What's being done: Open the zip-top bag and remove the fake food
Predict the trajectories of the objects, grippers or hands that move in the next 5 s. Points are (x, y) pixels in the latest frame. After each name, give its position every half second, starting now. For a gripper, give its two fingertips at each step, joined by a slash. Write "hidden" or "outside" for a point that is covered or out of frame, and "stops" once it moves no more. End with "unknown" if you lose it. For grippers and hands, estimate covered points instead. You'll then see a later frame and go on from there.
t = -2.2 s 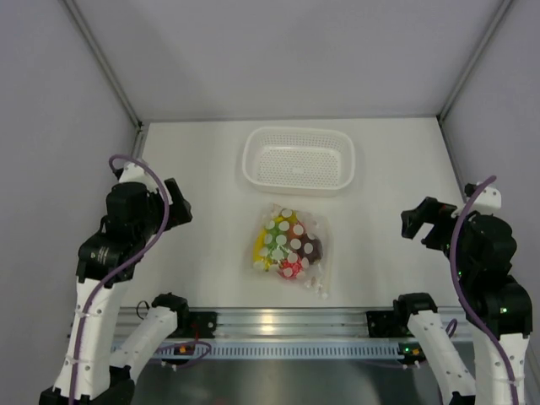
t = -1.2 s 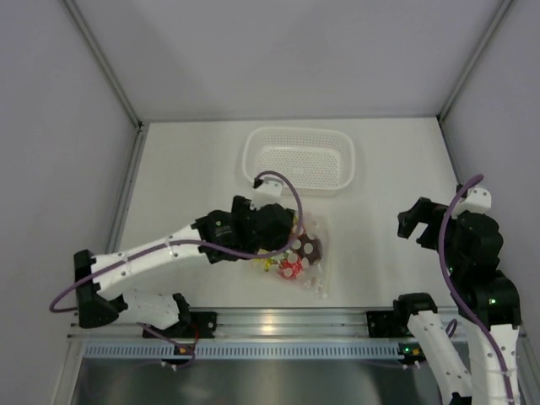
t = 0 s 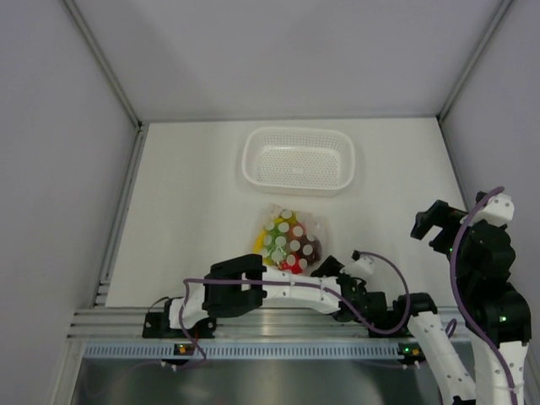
clear polka-dot zip-top bag: (291, 247) (291, 244) (286, 236) (277, 226) (295, 218) (291, 227) (299, 237) (307, 252) (311, 256) (313, 256) (312, 251)
dark red fake apple: (308, 249) (306, 245) hidden hidden hidden hidden (290, 226) (289, 240) (290, 244) (292, 240) (295, 234)
bright red fake tomato: (292, 266) (294, 261) (292, 250) (289, 235) (303, 225) (295, 232) (304, 242) (314, 258) (316, 259) (316, 255) (318, 251)
yellow fake banana: (267, 235) (268, 231) (267, 232) (265, 234) (303, 242) (299, 249) (313, 258) (323, 270) (326, 273) (327, 270) (327, 267)
green fake vegetable: (276, 240) (276, 239) (274, 241) (272, 246) (292, 239) (287, 247) (296, 255) (303, 265) (306, 268) stops
robot's left gripper: (313, 272)/(332, 286) (311, 269)/(311, 269) (313, 251)/(313, 251) (299, 205)/(299, 205) (293, 193)/(293, 193) (292, 199)/(292, 199) (263, 188)/(290, 173) (280, 183)/(291, 212) (300, 218)/(295, 240) (301, 230)/(301, 230) (300, 212)/(300, 212)
robot's right gripper: (420, 213)/(458, 225) (419, 213)/(457, 225) (406, 216)/(442, 223) (357, 217)/(381, 209) (300, 229)/(321, 208) (295, 211)/(296, 211) (302, 222)/(302, 221) (307, 245)/(307, 244) (308, 248)/(308, 247) (312, 237)/(312, 237) (314, 235)/(315, 233)

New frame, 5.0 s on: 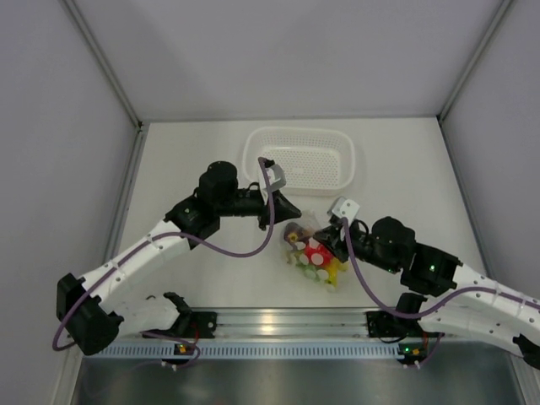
clear polka-dot zip-top bag: (312, 251) (299, 244) (301, 242) (300, 241) (299, 242) (298, 244) (300, 250) (298, 252) (298, 252) (306, 252) (322, 252)
dark red fake apple: (295, 234) (289, 232) (292, 231) (290, 232) (290, 234) (289, 237) (288, 245) (284, 245) (284, 244) (293, 242) (308, 240)
bright red fake tomato: (318, 251) (314, 245) (317, 243) (315, 241) (314, 241) (317, 242) (317, 250) (314, 251) (314, 250) (321, 250) (337, 251)
yellow fake banana: (327, 267) (310, 262) (311, 260) (310, 257) (309, 256) (308, 257) (309, 266) (306, 264) (305, 264) (313, 265) (328, 268)
green fake vegetable: (310, 267) (297, 257) (301, 256) (300, 254) (299, 253) (299, 255) (303, 264) (297, 263) (297, 262) (305, 263) (322, 265)
robot's left gripper: (300, 212)/(300, 212) (302, 210)/(302, 210) (304, 213)/(304, 213) (303, 215)/(303, 215) (305, 221)/(305, 221) (305, 224)/(305, 224) (305, 222)/(306, 224) (315, 212)/(316, 229) (316, 220)/(316, 232) (317, 225)/(317, 226) (317, 221)/(317, 222)
robot's right gripper: (314, 235)/(315, 233) (310, 227)/(315, 222) (313, 221)/(316, 218) (310, 224)/(313, 221) (310, 225)/(314, 221) (314, 225)/(321, 218) (313, 229)/(313, 229) (310, 232)/(310, 232) (310, 232)/(310, 232) (314, 229)/(314, 229) (332, 225)/(333, 225)

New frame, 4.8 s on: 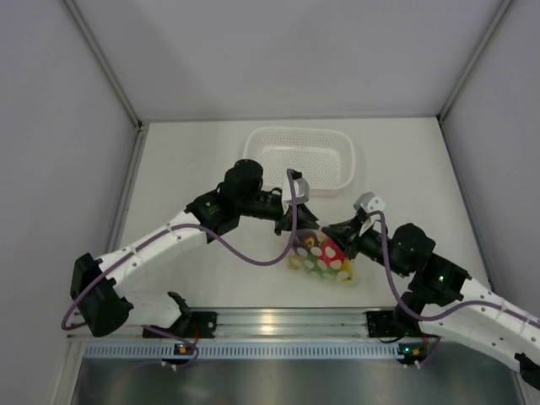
clear polka-dot zip-top bag: (317, 253) (328, 251) (335, 241) (339, 242) (340, 247) (327, 253) (327, 256) (327, 257) (325, 257) (318, 245) (265, 209)
dark red fake apple: (305, 240) (313, 240) (326, 232) (332, 230) (329, 233) (315, 242) (313, 245) (313, 246) (311, 247) (305, 242) (273, 221)
bright red fake tomato: (332, 253) (344, 249) (357, 239) (359, 241) (354, 250) (344, 257) (342, 259) (341, 259) (341, 260) (336, 249) (278, 196)
orange fake peach: hidden (309, 241) (317, 232) (319, 232) hidden hidden hidden hidden hidden (300, 235) (249, 213)
yellow fake banana: (324, 268) (335, 268) (346, 260) (351, 262) (351, 266) (339, 273) (338, 275) (337, 275) (335, 276) (328, 266) (253, 194)
green fake vegetable: (317, 265) (329, 266) (338, 256) (341, 255) (338, 259) (326, 267) (324, 269) (324, 269) (322, 269) (321, 264) (261, 205)
robot's left gripper: (318, 223)/(318, 224) (310, 218)/(310, 218) (286, 212)/(286, 213) (273, 214)/(275, 219) (291, 189)/(296, 210) (303, 188)/(306, 206) (300, 201)/(302, 219) (300, 210)/(300, 225) (302, 217)/(302, 226) (302, 208)/(302, 208) (258, 186)/(258, 186)
robot's right gripper: (324, 226)/(324, 225) (342, 223)/(342, 223) (365, 214)/(365, 214) (363, 215)/(364, 214) (346, 225)/(346, 225) (335, 236)/(336, 236) (335, 237)/(335, 237) (335, 236)/(336, 235) (335, 236)/(335, 236) (332, 227)/(332, 226) (312, 190)/(316, 187)

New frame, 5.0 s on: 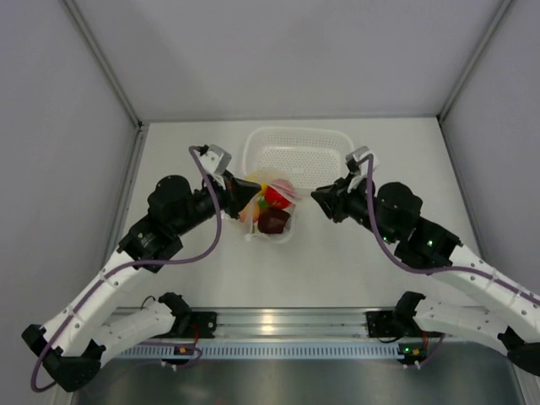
clear polka-dot zip-top bag: (266, 207) (249, 239) (246, 239) (244, 247) (243, 251) (244, 252) (244, 255) (245, 256) (245, 256) (247, 253) (252, 249)
dark red fake apple: (273, 220) (268, 240) (266, 240) (262, 251) (262, 257) (265, 263) (266, 266) (267, 267) (268, 265) hidden hidden
bright red fake tomato: (279, 194) (253, 223) (252, 223) (251, 226) (243, 228) (249, 230) (254, 233) (254, 235) (255, 234) (257, 237) (263, 249)
orange fake peach: (250, 211) (241, 250) (241, 250) (243, 251) (240, 255) (240, 257) stops
yellow fake banana: (255, 190) (226, 256) (227, 257) (230, 263) (230, 267) stops
green fake vegetable: (262, 203) (241, 237) (241, 237) hidden hidden hidden hidden hidden hidden hidden (245, 248)
robot's left gripper: (260, 186)/(260, 186) (247, 208)/(247, 208) (247, 209)/(247, 209) (245, 220)/(245, 220) (244, 226)/(244, 226) (244, 226)/(244, 226) (245, 228)/(245, 228) (248, 231)/(248, 231) (247, 231)/(247, 231) (247, 227)/(247, 227) (248, 221)/(248, 221)
robot's right gripper: (313, 191)/(317, 189) (289, 201)/(300, 196) (257, 233)/(269, 231) (254, 239)/(274, 236) (250, 244)/(272, 241) (255, 249)/(276, 245) (257, 258)/(280, 251) (255, 270)/(278, 263) (261, 265)/(283, 257) (274, 240)/(298, 231) (299, 173)/(323, 170)

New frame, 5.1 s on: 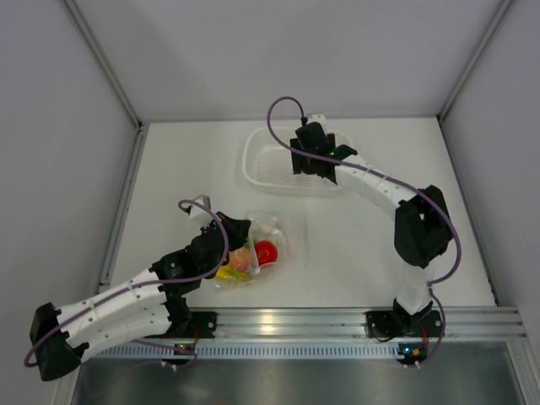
dark red fake apple: hidden (319, 163) (317, 152) (321, 151) stops
bright red fake tomato: (265, 252) (265, 252) (264, 252) (263, 253) (262, 255) (263, 256) (262, 256) (262, 256) (262, 255) (267, 252) (286, 214)
robot's right gripper: (301, 166)/(324, 162) (302, 164)/(329, 158) (281, 207)/(297, 202) (258, 241)/(275, 235) (256, 243)/(275, 237) (255, 244)/(276, 237) (251, 255)/(276, 247) (251, 252)/(276, 245) (253, 253)/(275, 245) (254, 252)/(276, 242) (276, 219)/(299, 209)

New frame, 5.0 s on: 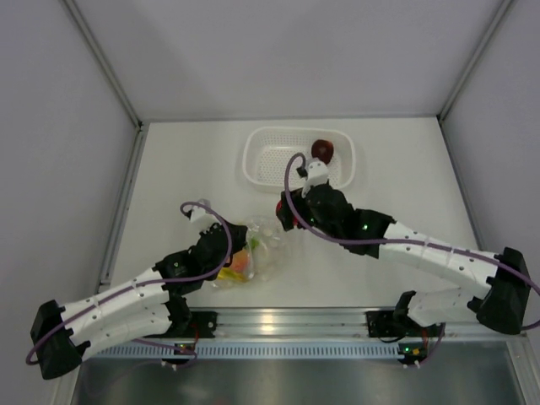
clear polka-dot zip-top bag: (251, 251) (250, 247) (252, 240) (254, 237) (249, 239) (241, 242) (240, 244) (239, 246) (239, 246) (241, 246) (251, 247)
bright red fake tomato: (288, 211) (321, 170) (327, 170) hidden (321, 178) stops
orange fake peach: (238, 261) (238, 258) (241, 252) (246, 247) (245, 249) (236, 255) (238, 259) (251, 258) (257, 255) (264, 247) (275, 225)
yellow fake banana: (227, 272) (226, 270) (229, 265) (234, 259) (232, 261) (224, 265) (222, 267) (222, 267) (223, 267) (226, 267) (239, 268)
green fake vegetable: (248, 246) (248, 245) (248, 240) (250, 236) (247, 238) (237, 246) (234, 250) (236, 254) (238, 254) (241, 253) (258, 253)
robot's left gripper: (244, 227)/(244, 227) (246, 221)/(246, 221) (246, 213)/(246, 213) (249, 208)/(249, 208) (252, 210)/(252, 210) (248, 213)/(248, 213) (248, 217)/(248, 217) stops
robot's right gripper: (281, 211)/(304, 202) (312, 159)/(335, 156) (313, 160)/(342, 157) (274, 214)/(286, 210) (253, 236)/(266, 234) (235, 246)/(254, 244) (243, 243)/(261, 242) (246, 251)/(264, 245) (248, 257)/(263, 250) (256, 248)/(271, 242) (266, 227)/(282, 220)

